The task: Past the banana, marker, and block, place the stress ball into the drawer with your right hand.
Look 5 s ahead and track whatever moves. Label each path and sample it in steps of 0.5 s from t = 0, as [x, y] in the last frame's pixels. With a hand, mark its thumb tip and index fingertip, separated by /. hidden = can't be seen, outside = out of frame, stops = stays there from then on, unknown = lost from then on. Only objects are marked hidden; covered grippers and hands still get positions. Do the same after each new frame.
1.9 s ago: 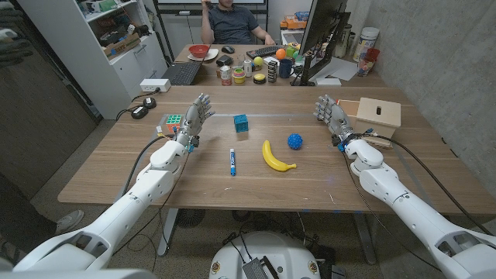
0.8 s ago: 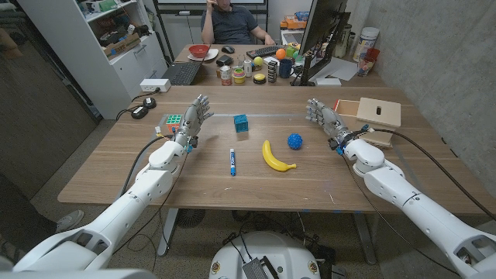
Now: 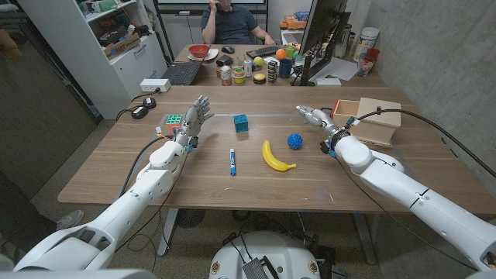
right robot hand: [297, 107]/[299, 109] [294, 107]/[304, 103] [291, 111]/[304, 102] [286, 119]/[299, 108] [285, 126]/[294, 113] [284, 132]/[290, 119] [282, 136]/[290, 123] [284, 140]/[289, 127] [286, 142]/[289, 129] [288, 144]/[288, 131] [290, 145]/[289, 133]

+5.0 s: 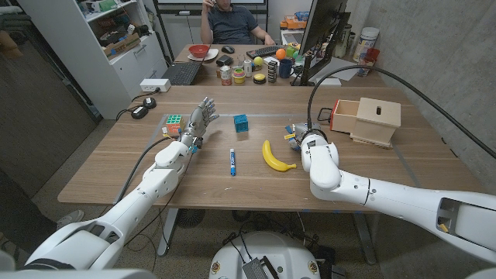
blue spiky stress ball: [295, 141] [295, 141] [295, 138] [295, 134] [294, 129] [292, 121] [293, 113] [297, 106] [301, 100] [308, 95] [315, 92]
right robot hand: [290, 145]/[289, 133] [290, 145]/[290, 133] [290, 142]/[290, 131] [291, 139]/[290, 127] [290, 134]/[290, 122] [288, 126]/[290, 113] [288, 118]/[291, 105] [292, 111]/[294, 98] [297, 104]/[298, 92] [304, 100]/[305, 87] [312, 97]/[312, 84]

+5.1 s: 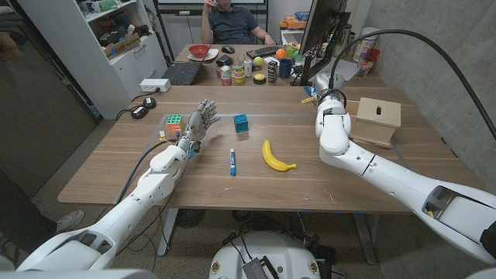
blue spiky stress ball: [317, 91] hidden hidden hidden hidden [340, 103] stops
left robot hand: [206, 99]/[214, 102] [206, 99]/[215, 102] [207, 100]/[215, 102] [208, 100]/[216, 102] [208, 100]/[217, 103] [211, 100]/[219, 103] [212, 100]/[222, 103] stops
right robot hand: [313, 97]/[314, 84] [320, 98]/[322, 84] [324, 98]/[329, 86] [328, 100]/[338, 88] [331, 102]/[345, 92] [334, 106]/[350, 98] [336, 109]/[352, 102] stops

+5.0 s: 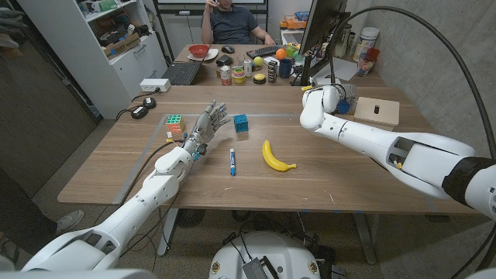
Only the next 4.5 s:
right robot hand: [334, 109]/[353, 103] [332, 109]/[354, 103] [330, 107]/[353, 101] [329, 104]/[351, 97] [327, 100]/[350, 92] [326, 94]/[349, 85] [326, 88]/[347, 78] [325, 80]/[344, 68] [326, 71]/[338, 57] [328, 66]/[336, 50]

